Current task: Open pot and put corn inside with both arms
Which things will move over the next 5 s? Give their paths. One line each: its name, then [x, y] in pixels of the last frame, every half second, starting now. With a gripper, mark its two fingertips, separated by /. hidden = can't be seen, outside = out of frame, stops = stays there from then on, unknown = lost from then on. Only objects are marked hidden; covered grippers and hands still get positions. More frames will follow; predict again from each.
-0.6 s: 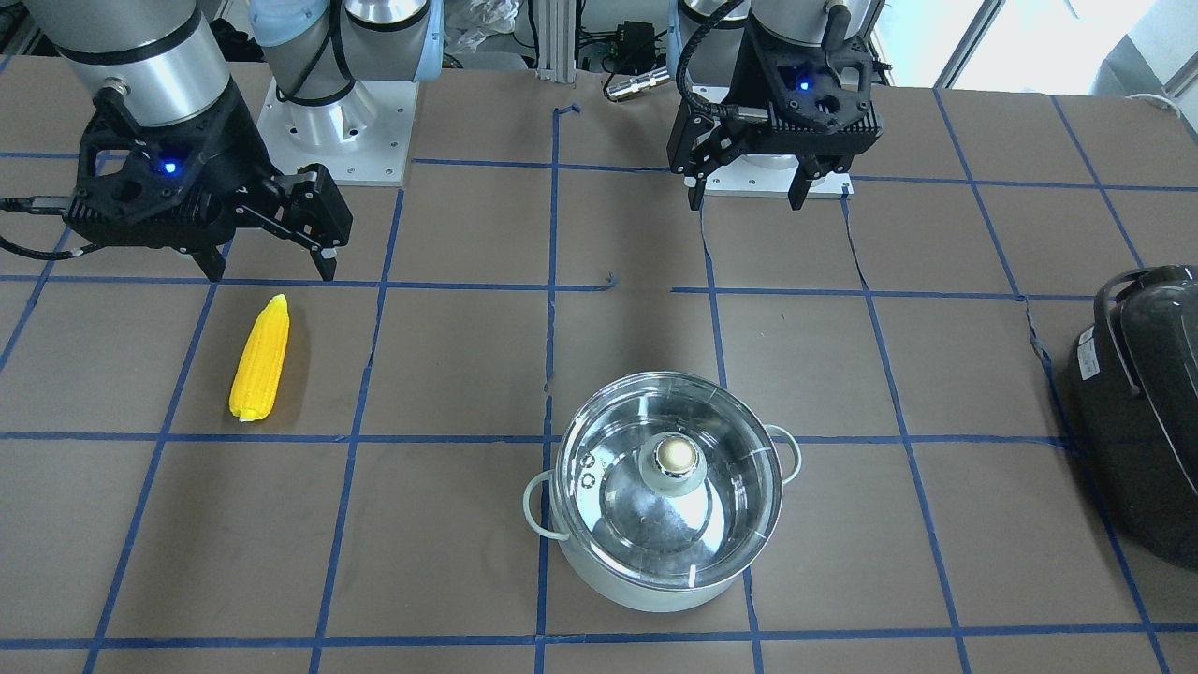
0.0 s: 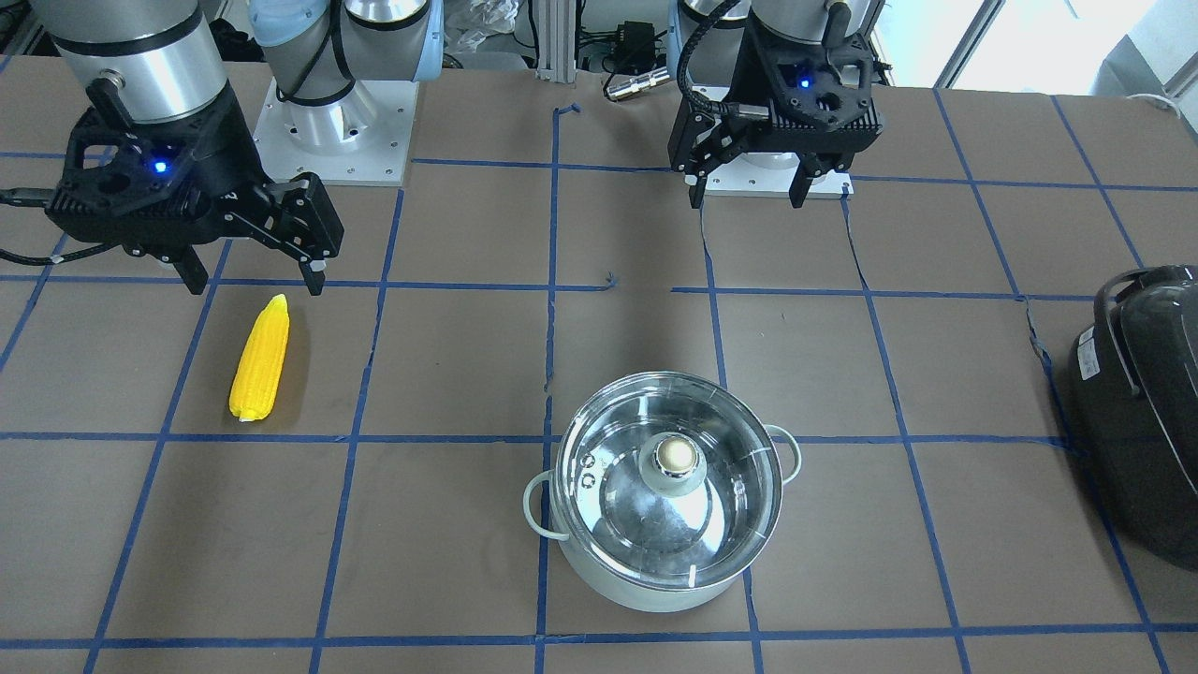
yellow corn cob: [260, 359] [260, 359] [260, 359] [260, 359] [260, 359] [260, 359] [260, 359] [260, 359] [261, 360] [282, 384] [379, 411]
glass pot lid: [668, 477] [668, 477] [668, 477] [668, 477] [668, 477] [668, 477] [687, 485] [713, 496] [743, 507] [870, 492] [925, 484]
robot's left gripper: [788, 204]/[697, 204] [789, 203]/[698, 203] [789, 203]/[698, 203] [789, 213]/[699, 214] [766, 339]/[681, 345] [727, 451]/[646, 458] [710, 465]/[630, 470] [694, 469]/[649, 470] [769, 492]/[720, 490] [911, 489]/[863, 481] [964, 468]/[922, 457]
robot's right gripper: [317, 290]/[210, 289] [316, 289]/[209, 287] [317, 287]/[211, 284] [314, 294]/[211, 290] [272, 328]/[179, 324] [285, 363]/[211, 360] [291, 369]/[224, 366] [293, 374]/[229, 371] [282, 375]/[242, 373] [284, 389]/[259, 388] [376, 446]/[346, 445]

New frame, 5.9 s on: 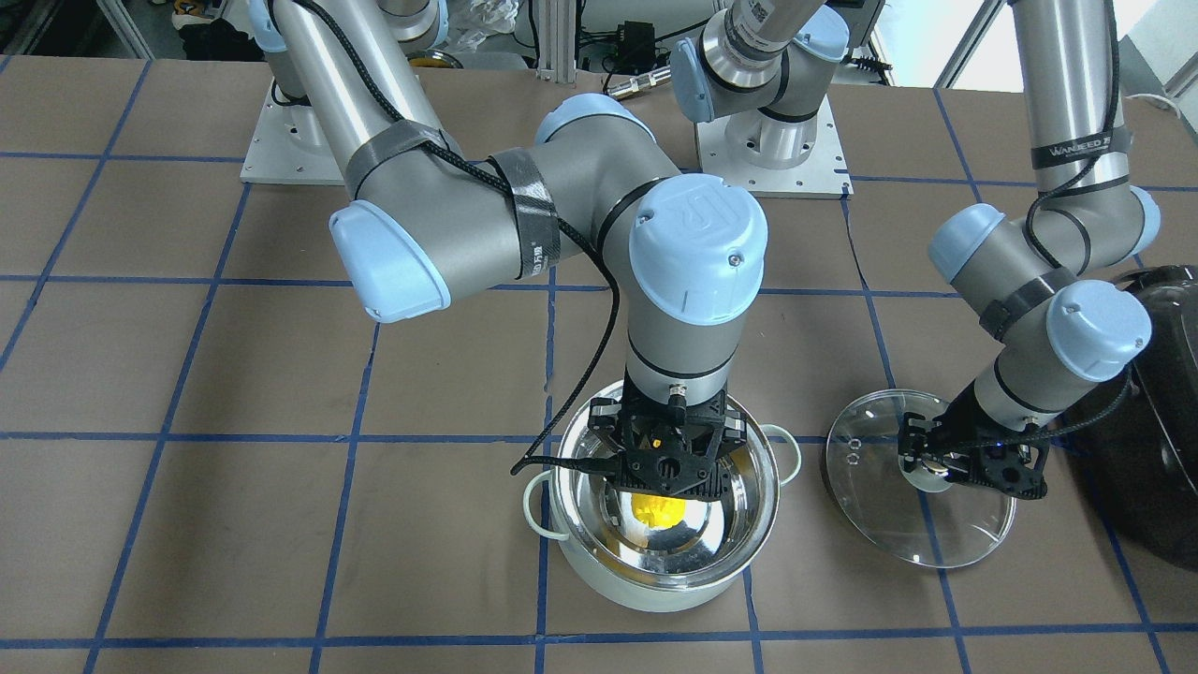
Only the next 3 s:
yellow corn cob: [661, 461] [662, 473] [661, 482] [659, 488] stops
robot's left gripper: [942, 476]/[904, 467] [970, 478]/[899, 461] [1002, 443]/[922, 421] [990, 357]/[900, 338] [941, 282]/[847, 275] [864, 246]/[767, 236] [856, 242]/[761, 231]
robot's right gripper: [673, 464]/[644, 460] [683, 480]/[656, 477] [692, 484]/[650, 478] [669, 454]/[578, 449] [449, 380]/[345, 381] [332, 254]/[229, 256] [328, 232]/[226, 237]

